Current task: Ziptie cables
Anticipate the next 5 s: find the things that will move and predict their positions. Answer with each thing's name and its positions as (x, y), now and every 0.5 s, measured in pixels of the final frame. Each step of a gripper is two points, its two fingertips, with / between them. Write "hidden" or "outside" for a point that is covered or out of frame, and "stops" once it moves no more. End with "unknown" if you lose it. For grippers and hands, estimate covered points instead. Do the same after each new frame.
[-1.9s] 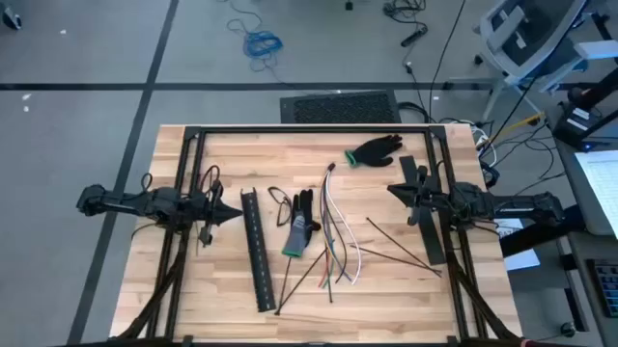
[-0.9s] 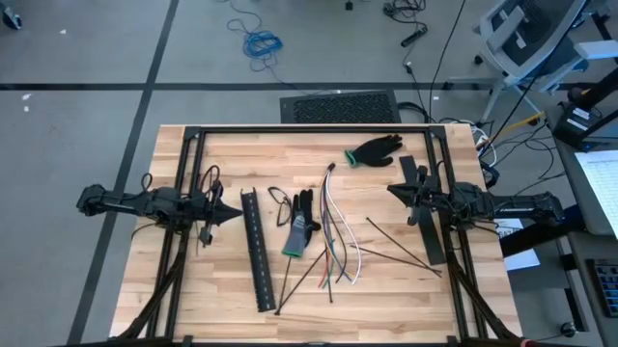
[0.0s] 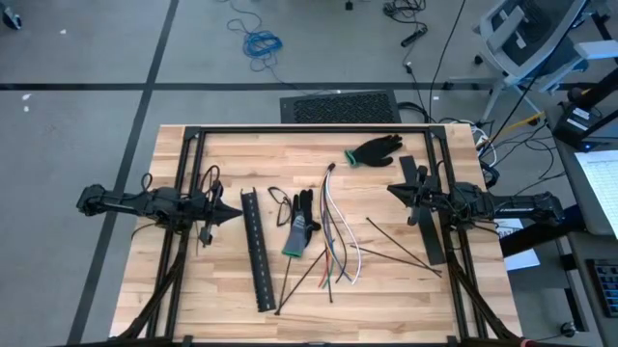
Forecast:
robot's left gripper: (244, 216)/(244, 216) (244, 216)/(244, 216) (244, 216)/(244, 216) (244, 216)/(244, 216) (244, 216)/(244, 216) (244, 216)/(244, 216) (244, 216)/(244, 216) (244, 216)/(244, 216) (242, 211)/(242, 211) (248, 173)/(248, 173) (291, 196)/(291, 196)

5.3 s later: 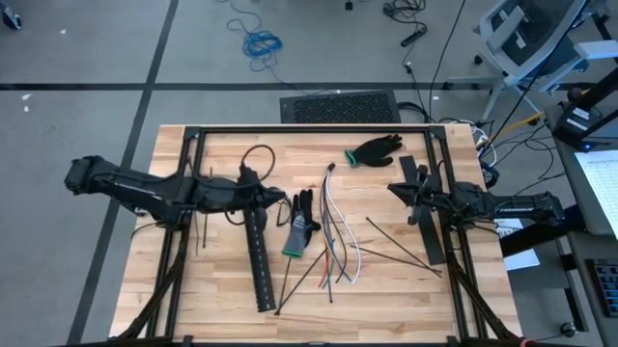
gray and black work glove: (301, 224) (301, 224) (301, 224) (301, 224) (297, 219) (289, 212) (278, 185) (275, 178) stops
safety glasses: (281, 206) (281, 206) (281, 206) (281, 206) (278, 202) (272, 194) (258, 164) (253, 156) stops
short black zip tie: (285, 284) (285, 284) (285, 284) (285, 284) (282, 280) (277, 273) (267, 240) (265, 232) (265, 232) (269, 231) (274, 229)
robot's left gripper: (286, 194)/(286, 194) (265, 159)/(265, 159) (264, 188)/(264, 188) (299, 218)/(299, 218) (308, 238)/(308, 238) (283, 234)/(283, 234) (269, 185)/(269, 185) (260, 184)/(260, 184) (223, 240)/(223, 240) (231, 266)/(231, 266) (260, 265)/(260, 265)
robot's right gripper: (388, 186)/(388, 186) (402, 149)/(402, 149) (389, 178)/(389, 178) (393, 180)/(393, 180) (397, 174)/(397, 174) (397, 173)/(397, 173) (393, 170)/(393, 170) stops

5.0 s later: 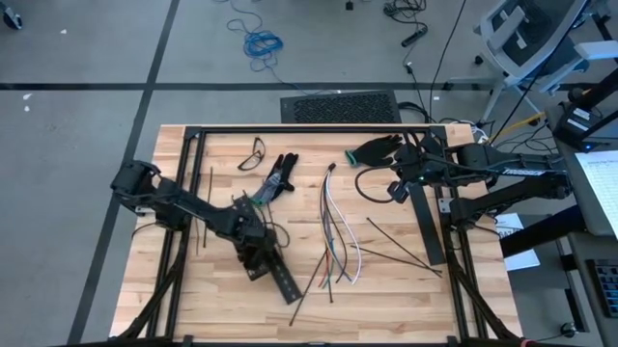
gray and black work glove: (277, 178) (302, 173) (302, 173) (303, 173) (303, 172) (303, 171) stops
safety glasses: (253, 155) (253, 155) (253, 155) (253, 155) (251, 154) (244, 151) (234, 148) (227, 146) stops
black slotted cable duct: (267, 247) (299, 217) (299, 217) (299, 217) (293, 207) (283, 195) (274, 185) (267, 177) stops
short black zip tie: (274, 229) (318, 223) stops
long black zip tie: (311, 282) (325, 288) stops
robot's left gripper: (260, 265)/(260, 265) (290, 227)/(290, 227) (295, 238)/(295, 238) (331, 239)/(331, 239) (309, 240)/(309, 240) (286, 202)/(286, 202) (295, 172)/(295, 172) (313, 177)/(313, 177) (306, 161)/(306, 161) stops
robot's right gripper: (393, 167)/(393, 167) (390, 166)/(390, 166) (390, 166)/(390, 166) (390, 165)/(390, 165) (390, 165)/(390, 165) (390, 165)/(390, 165) (390, 164)/(390, 164) (393, 223)/(393, 223) (395, 254)/(395, 254) (401, 249)/(401, 249) (401, 246)/(401, 246)

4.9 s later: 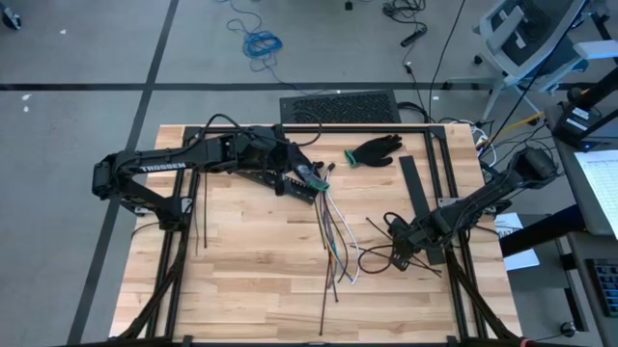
long black zip tie: (403, 248) (402, 235) (402, 206) (404, 191) (408, 194) stops
robot's left gripper: (305, 159)/(305, 159) (305, 158)/(305, 158) (303, 155)/(303, 155) (305, 173)/(305, 173) (298, 207)/(298, 207) (303, 198)/(303, 198) stops
robot's right gripper: (399, 249)/(399, 249) (400, 229)/(400, 229) (390, 181)/(390, 181) (367, 213)/(367, 213) (396, 242)/(396, 242) (413, 264)/(417, 257) (422, 270)/(427, 261) (417, 268)/(423, 261) (417, 267)/(423, 260) (415, 267)/(420, 260) (415, 262)/(415, 262)

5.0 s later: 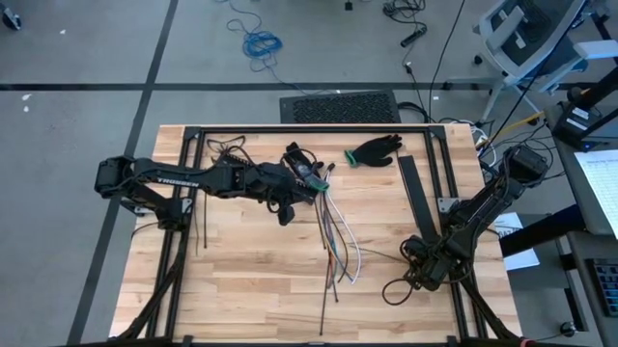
long black zip tie: (393, 257) (386, 249) (385, 246) (385, 246) (385, 246) (385, 246) (384, 243) (393, 232) (394, 199) (373, 161) (351, 139)
robot's left gripper: (305, 198)/(305, 198) (319, 171)/(319, 171) (311, 150)/(311, 150) (300, 164)/(300, 164) (297, 159)/(297, 159) (298, 159)/(298, 159) (298, 159)/(298, 159) (300, 156)/(300, 156) (307, 142)/(307, 142) (302, 134)/(302, 134) (268, 117)/(268, 117)
robot's right gripper: (415, 262)/(415, 262) (407, 247)/(407, 247) (382, 211)/(382, 211) (411, 227)/(411, 227) (410, 244)/(415, 234) (416, 247)/(417, 234) (414, 242)/(415, 237) (406, 237)/(406, 237) (393, 212)/(393, 212) (381, 180)/(381, 180) (350, 169)/(350, 169)

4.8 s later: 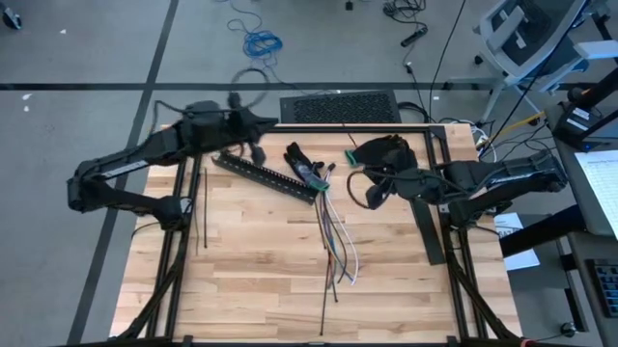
long black zip tie: (351, 140) (351, 138) (343, 142) (323, 148) (302, 148) (302, 143) (304, 139) stops
robot's left gripper: (278, 120)/(278, 120) (265, 126)/(265, 126) (283, 141)/(283, 141) (283, 139)/(283, 140) (292, 144)/(292, 149) (298, 159)/(297, 164) (311, 156)/(310, 162) (311, 161)/(310, 163) (310, 159)/(310, 159) (311, 158)/(311, 158) (301, 159)/(301, 159)
robot's right gripper: (364, 169)/(364, 169) (341, 178)/(341, 178) (339, 187)/(339, 187) (322, 196)/(322, 196) (305, 198)/(305, 198) (305, 189)/(305, 189) (305, 189)/(305, 189) (305, 186)/(305, 186) (305, 186)/(305, 185) (306, 192)/(305, 187) (306, 196)/(305, 186)

